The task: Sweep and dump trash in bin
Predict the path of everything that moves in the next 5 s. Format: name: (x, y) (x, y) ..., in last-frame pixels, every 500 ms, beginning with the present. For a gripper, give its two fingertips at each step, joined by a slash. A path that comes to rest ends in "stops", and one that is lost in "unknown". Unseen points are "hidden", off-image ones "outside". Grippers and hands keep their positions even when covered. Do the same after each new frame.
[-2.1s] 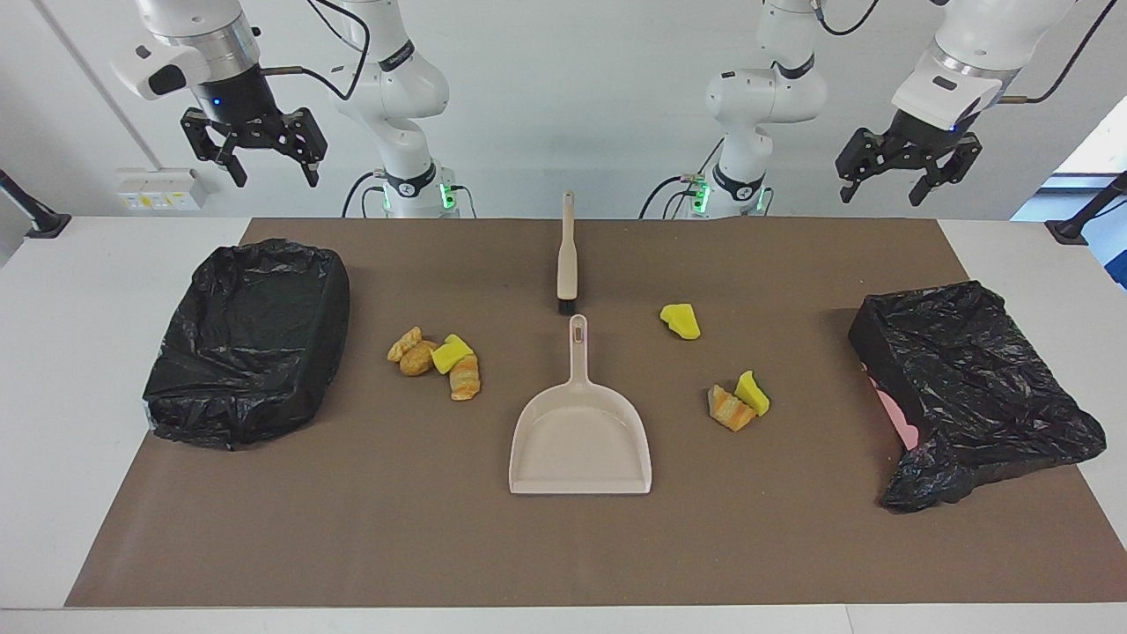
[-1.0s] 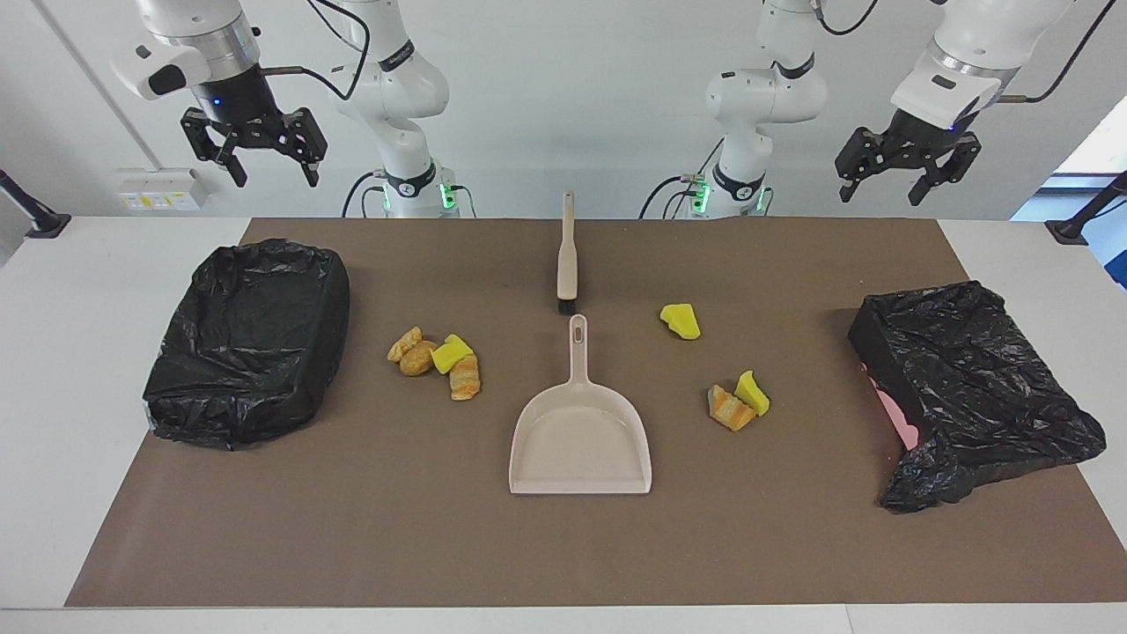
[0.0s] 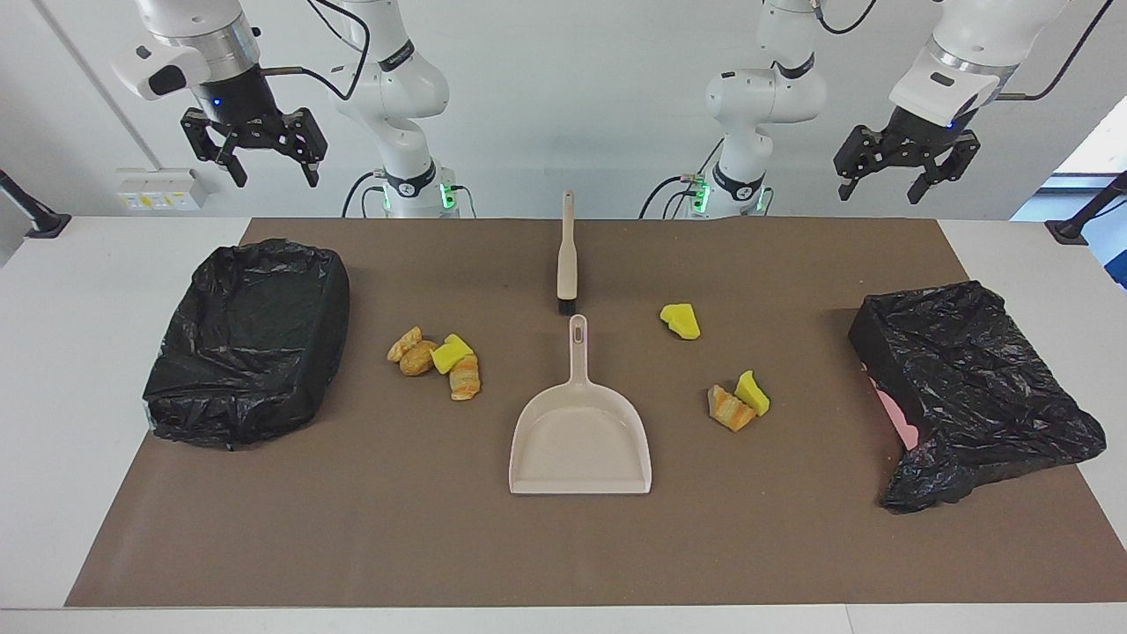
robot's left gripper: (847, 196)/(912, 197) (845, 195)/(910, 197) (842, 195)/(906, 197) (780, 183)/(843, 193) (674, 178)/(729, 192) (599, 192)/(646, 206) (562, 208)/(604, 217) (553, 217)/(594, 224) (550, 214)/(590, 221) (553, 217)/(588, 222) (565, 221)/(576, 223)
robot's right gripper: (245, 183)/(312, 183) (245, 183)/(312, 183) (246, 183)/(312, 183) (248, 183)/(315, 183) (255, 183)/(322, 182) (255, 183)/(322, 182) (260, 182)/(327, 181) (279, 191)/(345, 188) (344, 260)/(407, 256) (400, 321)/(459, 318) (424, 328)/(481, 326)

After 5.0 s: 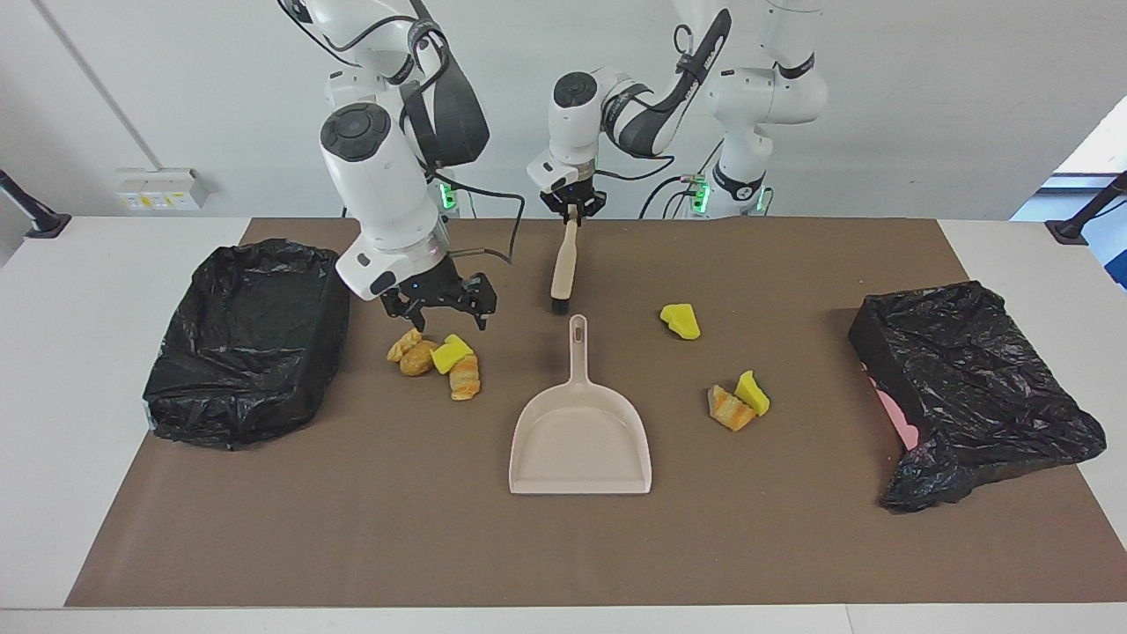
beige hand brush: (565, 261) (584, 264) (656, 279) (762, 327) (792, 377) (800, 394) (779, 386) (758, 378) (712, 357) (720, 340) (729, 333)
beige dustpan: (579, 432) (579, 432) (579, 432) (579, 432) (579, 432) (579, 432) (578, 432) (578, 432) (588, 435) (584, 403) (579, 377)
yellow and green sponge piece: (752, 393) (752, 393) (752, 393) (752, 393) (752, 393) (751, 393) (739, 390) (726, 387) (680, 364) (688, 358) (700, 351)
striped bread piece: (729, 409) (729, 409) (729, 409) (729, 409) (729, 409) (729, 409) (722, 408) (714, 406) (664, 387) (665, 377) (667, 359)
robot's left gripper: (565, 221)/(576, 223) (573, 222)/(584, 223) (639, 220)/(652, 221) (753, 270)/(767, 272) (790, 321)/(804, 324) (798, 338)/(812, 341) (793, 333)/(807, 336) (770, 326)/(783, 331) (725, 305)/(738, 309) (725, 284)/(738, 285) (712, 279)/(724, 278)
robot's right gripper: (424, 328)/(480, 326) (425, 329)/(481, 327) (428, 335)/(484, 333) (490, 345)/(544, 346) (544, 372)/(595, 374) (554, 374)/(604, 374) (558, 362)/(606, 362) (568, 366)/(585, 366) (542, 376)/(557, 370) (525, 363)/(534, 350) (516, 363)/(520, 350)

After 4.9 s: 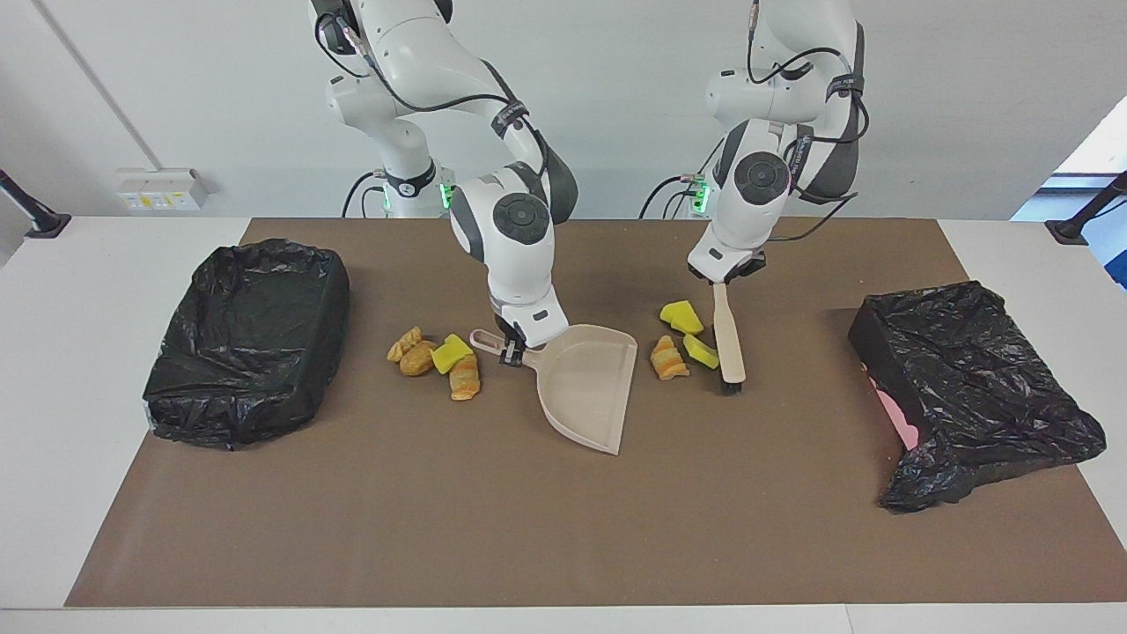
beige hand brush: (727, 333) (729, 333) (679, 335) (649, 333) (649, 324) (684, 301) (692, 288) (672, 303) (660, 309) (647, 318) (634, 331)
beige dustpan: (579, 380) (579, 368) (578, 365) (576, 365) (576, 365) (567, 352) (569, 337) (567, 331) stops
yellow and green sponge piece: (681, 317) (680, 316) (657, 308) (652, 307) (652, 306) (652, 306) (652, 306) (637, 312) (628, 315) (618, 326) (608, 345)
yellow and green sponge piece: (699, 352) (700, 347) (661, 343) (616, 364) (592, 393) (579, 387) (581, 371) (581, 364) stops
striped bread piece: (667, 359) (666, 359) (650, 361) (607, 385) (579, 390) (566, 377) (569, 363) (569, 357) stops
robot's left gripper: (711, 282)/(724, 281) (706, 284)/(718, 282) (658, 290)/(670, 288) (619, 286)/(631, 283) (615, 284)/(627, 281) (637, 255)/(648, 249) (642, 260)/(649, 252) (625, 278)/(632, 271) (613, 284)/(621, 277) (574, 282)/(583, 276) (578, 294)/(587, 289)
robot's right gripper: (516, 364)/(520, 350) (518, 358)/(521, 344) (517, 356)/(520, 343) (516, 356)/(519, 343) (516, 356)/(519, 342) (507, 347)/(508, 333) (508, 343)/(508, 331) (505, 335)/(506, 322) stops

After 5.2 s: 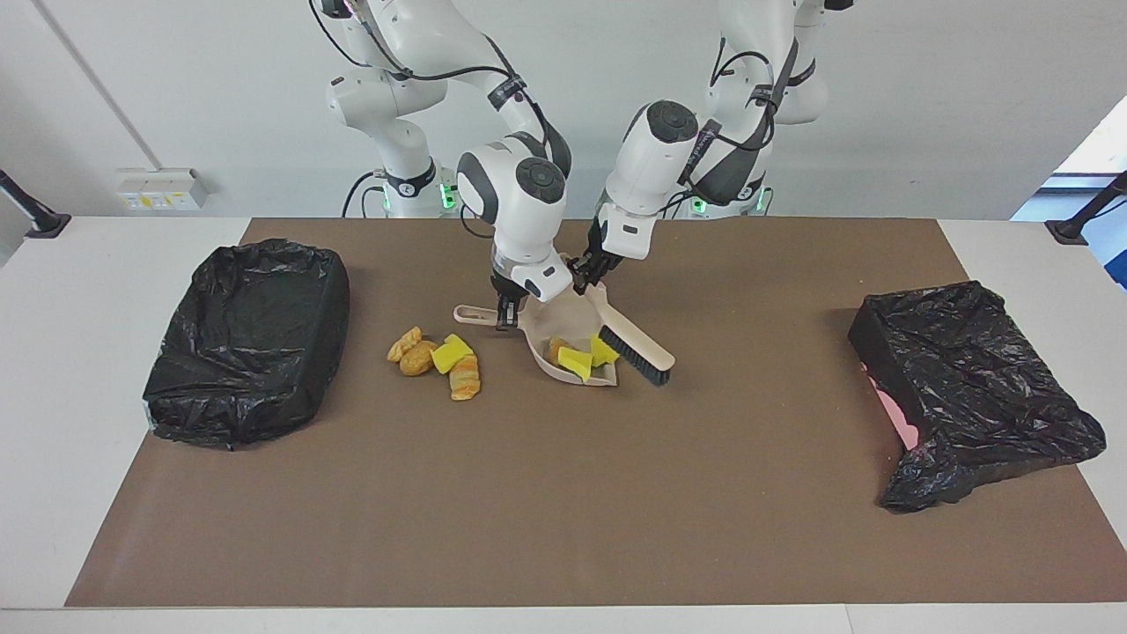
beige hand brush: (629, 336) (643, 335) (650, 335) (616, 319) (631, 320) (615, 272) (594, 258) stops
beige dustpan: (562, 329) (560, 333) (562, 335) (532, 343) (492, 345) (360, 315) (273, 283) (216, 252) stops
yellow and green sponge piece: (604, 352) (606, 355) (606, 357) (569, 367) (523, 368) (381, 338) (294, 301) (246, 273) (243, 274) (251, 280) (266, 280)
yellow and green sponge piece: (574, 361) (571, 366) (569, 368) (531, 378) (479, 377) (324, 347) (234, 315) (198, 289) (199, 290) (205, 299) (212, 298)
striped bread piece: (562, 352) (558, 357) (558, 358) (526, 363) (480, 361) (340, 334) (253, 303) (206, 275) (204, 276) (209, 283) (217, 280)
robot's left gripper: (582, 290)/(592, 285) (622, 280)/(634, 279) (633, 274)/(645, 276) (611, 263)/(623, 266) (636, 247)/(650, 249) (605, 218)/(617, 218) (582, 214)/(593, 215) (575, 213)/(597, 214) (583, 225)/(628, 230) (720, 216)/(778, 222) (848, 202)/(913, 207)
robot's right gripper: (502, 329)/(502, 316) (500, 330)/(502, 317) (497, 326)/(501, 313) (445, 325)/(452, 312) (376, 314)/(387, 301) (251, 275)/(264, 262) (143, 229)/(155, 215) (134, 225)/(144, 212) (128, 223)/(138, 210) (130, 222)/(141, 209) (127, 213)/(137, 199)

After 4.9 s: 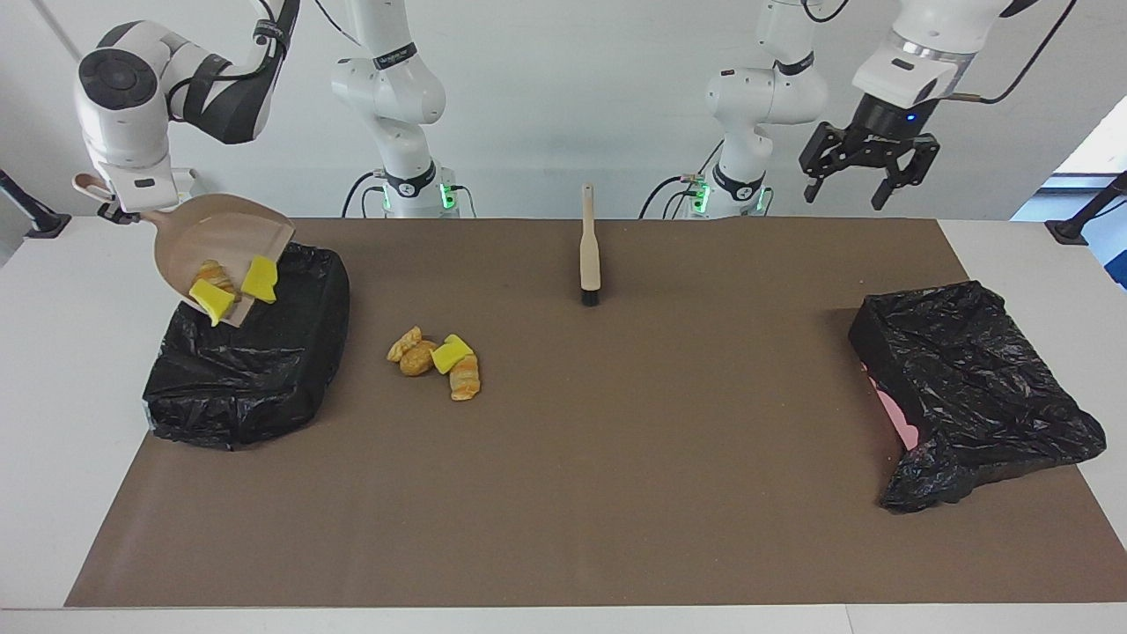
beige dustpan: (215, 252) (217, 240) (222, 225) (230, 206) (280, 241) (368, 318) (446, 362) (549, 404) (601, 427) (610, 420) (612, 424)
yellow and green sponge piece: (261, 278) (281, 285) (289, 286) stops
yellow and green sponge piece: (211, 299) (219, 298) (269, 348) (268, 382) stops
striped bread piece: (217, 282) (221, 277) (271, 312) (282, 346) stops
robot's left gripper: (830, 198)/(894, 203) (857, 205)/(922, 210) (867, 201)/(934, 204) (855, 197)/(922, 201) (851, 195)/(918, 200) (850, 194)/(918, 199) (850, 194)/(917, 199) (848, 194)/(915, 199) (846, 193)/(913, 198) (838, 196)/(906, 203) (819, 230)/(887, 239)
robot's right gripper: (129, 215)/(139, 202) (136, 202)/(147, 189) (144, 183)/(156, 170) (147, 145)/(161, 134) (205, 178)/(223, 170) (348, 257)/(367, 253) (472, 310)/(489, 309) (575, 342)/(592, 343) (601, 357)/(617, 358) (602, 356)/(618, 356) (580, 334)/(627, 332)

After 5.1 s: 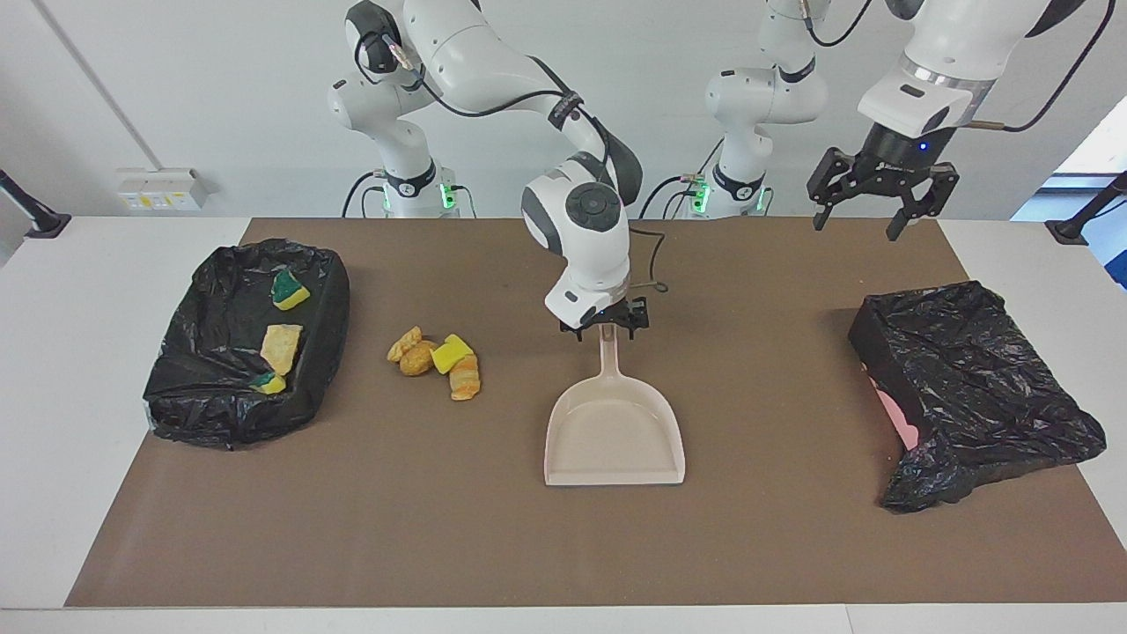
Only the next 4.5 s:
beige hand brush: hidden (590, 252) (590, 252) (590, 252) (590, 252) (590, 253) (566, 264) (509, 283) (414, 319) (372, 332)
beige dustpan: (613, 424) (613, 424) (613, 424) (613, 424) (613, 424) (613, 421) (611, 404) (608, 375) (603, 355) (599, 355)
robot's left gripper: (807, 248)/(874, 257) (723, 320)/(782, 329) (633, 351)/(686, 359) (594, 354)/(643, 361) (588, 361)/(633, 367) (602, 366)/(620, 368) (628, 328)/(645, 334) (648, 312)/(660, 323) (649, 306)/(659, 319) (645, 316)/(653, 328)
robot's right gripper: (575, 323)/(624, 318) (550, 255)/(597, 248) (567, 225)/(610, 217) (567, 220)/(607, 214) (572, 213)/(609, 208) (582, 215)/(594, 213) (554, 225)/(566, 224) (477, 247)/(490, 247) (400, 273)/(414, 275) (364, 280)/(378, 281)

